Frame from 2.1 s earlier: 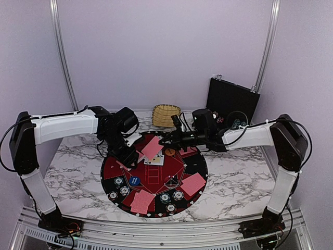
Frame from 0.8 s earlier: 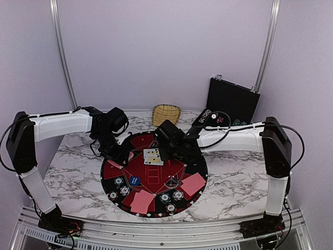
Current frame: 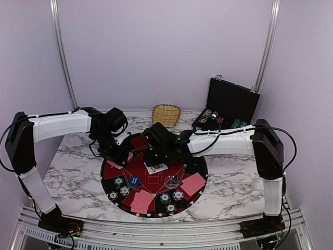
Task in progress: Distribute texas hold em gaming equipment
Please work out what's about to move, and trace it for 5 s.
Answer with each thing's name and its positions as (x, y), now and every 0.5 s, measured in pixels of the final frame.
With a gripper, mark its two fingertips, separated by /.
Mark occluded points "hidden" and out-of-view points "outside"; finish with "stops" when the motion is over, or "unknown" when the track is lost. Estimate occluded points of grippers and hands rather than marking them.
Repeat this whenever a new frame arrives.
right gripper: (148, 166)/(148, 164) (152, 167)/(150, 164) (151, 171)/(148, 168) (148, 174)/(144, 171) (148, 170)/(143, 168) (153, 145)/(146, 141) (154, 147)/(146, 144) (154, 147)/(146, 146) (155, 149)/(146, 148) (155, 149)/(147, 150) (155, 149)/(147, 151)

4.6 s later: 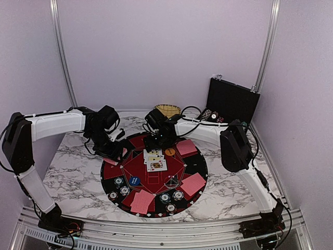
black triangular all-in marker: (155, 145) (155, 145) (155, 145) (155, 145) (155, 145) (151, 147) (146, 149) (142, 151) (139, 150) (136, 148) (139, 143)
right gripper: (155, 149)/(147, 151) (155, 149)/(147, 151) (154, 149)/(147, 151) (154, 149)/(147, 151) (153, 149)/(147, 151) (150, 150)/(145, 152) (147, 152)/(142, 153) (144, 153)/(139, 154) (140, 151)/(137, 152) (138, 149)/(134, 149) (141, 144)/(138, 143)

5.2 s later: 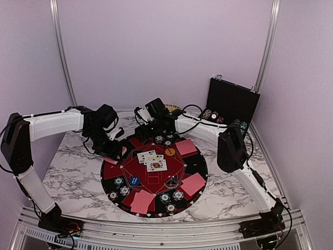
deck of red-backed cards: (115, 155) (115, 155) (114, 155) (114, 154) (114, 154) (113, 154) (112, 153) (111, 153) stops
black triangular all-in marker: (143, 140) (140, 142) (139, 143) (139, 143) (139, 143) (133, 144) (129, 150) (127, 152) (127, 153) (130, 153) (135, 152)
red-backed playing card: (115, 155) (115, 155) (114, 155) (114, 154) (114, 153) (113, 153) (112, 152) (111, 152) stops
right gripper: (144, 141)/(141, 140) (142, 143)/(138, 142) (140, 144)/(137, 143) (140, 144)/(136, 143) (140, 145)/(137, 143) (135, 146)/(131, 144) (131, 151)/(127, 149) (129, 154)/(126, 151) (130, 154)/(126, 152) (133, 155)/(129, 153) (137, 153)/(134, 151)

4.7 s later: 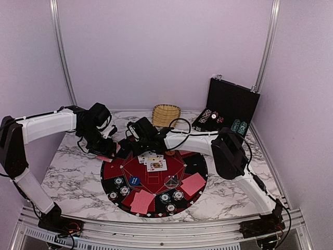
deck of red-backed cards: (109, 153) (108, 153) (108, 153) (108, 153) (108, 154) (108, 154) (109, 154) (110, 155) (117, 156) (124, 158) (127, 159)
black triangular all-in marker: (132, 152) (138, 151) (141, 156) (142, 172) (141, 190) (140, 200) (139, 202) (141, 199) stops
red-backed playing card: (109, 152) (108, 152) (108, 152) (108, 153) (108, 153) (108, 154) (109, 154) (110, 155) (117, 156) (125, 157) (128, 157)
left gripper: (113, 155)/(109, 159) (112, 155)/(109, 159) (112, 155)/(108, 159) (112, 156)/(108, 160) (112, 156)/(108, 161) (112, 157)/(108, 161) (112, 157)/(109, 161) (114, 158)/(110, 162) (121, 159)/(117, 163) (128, 161)/(124, 166) (131, 163)/(127, 167)
right gripper: (134, 154)/(131, 152) (140, 153)/(136, 151) (144, 158)/(140, 155) (144, 173)/(140, 170) (144, 191)/(139, 188) (142, 201)/(137, 198) (142, 205)/(135, 200) (145, 206)/(133, 198) (155, 169)/(144, 162) (155, 159)/(144, 154) (152, 159)/(142, 155)

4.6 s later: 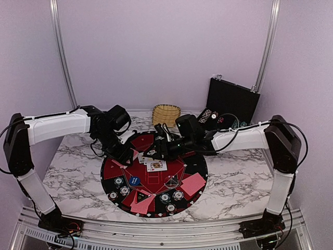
red-backed playing card: (126, 157) (129, 157) (131, 158) (133, 158) (133, 158) (133, 158) (133, 158) (134, 157) (136, 156) stops
left gripper: (129, 162)/(125, 166) (131, 163)/(127, 167) (133, 163)/(130, 168) stops
right gripper: (155, 159)/(143, 155) (151, 159)/(142, 155) (148, 160)/(141, 155) (145, 160)/(140, 155) (144, 160)/(140, 154) (143, 160)/(139, 154) (143, 158)/(140, 154) (143, 156)/(141, 153) (145, 154)/(143, 152) stops

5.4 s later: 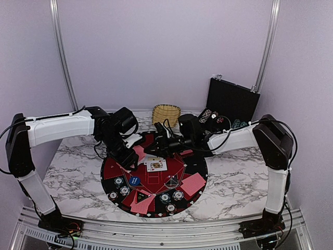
deck of red-backed cards: (129, 162) (127, 163) (124, 164) (122, 162) (122, 162) (121, 162) (124, 163) (127, 165) (130, 165) (133, 164) (134, 164)
red-backed playing card: (137, 155) (143, 154) (150, 153) (158, 156) (153, 164) (152, 171) stops
left gripper: (133, 167)/(129, 171) (130, 168)/(127, 172) (128, 168)/(124, 173) (125, 166)/(122, 170) (125, 166)/(122, 170) (125, 166)/(121, 170) (128, 167)/(124, 172) (131, 170)/(127, 174) (134, 169)/(130, 173) (137, 169)/(133, 173) (137, 169)/(133, 173)
right gripper: (145, 152)/(144, 150) (152, 152)/(152, 149) (160, 151)/(160, 149) (167, 154)/(166, 152) (162, 163)/(161, 161) (161, 170)/(160, 167) (164, 166)/(160, 162) (167, 161)/(159, 155) (159, 163)/(152, 156) (149, 166)/(144, 158) (148, 163)/(144, 156)

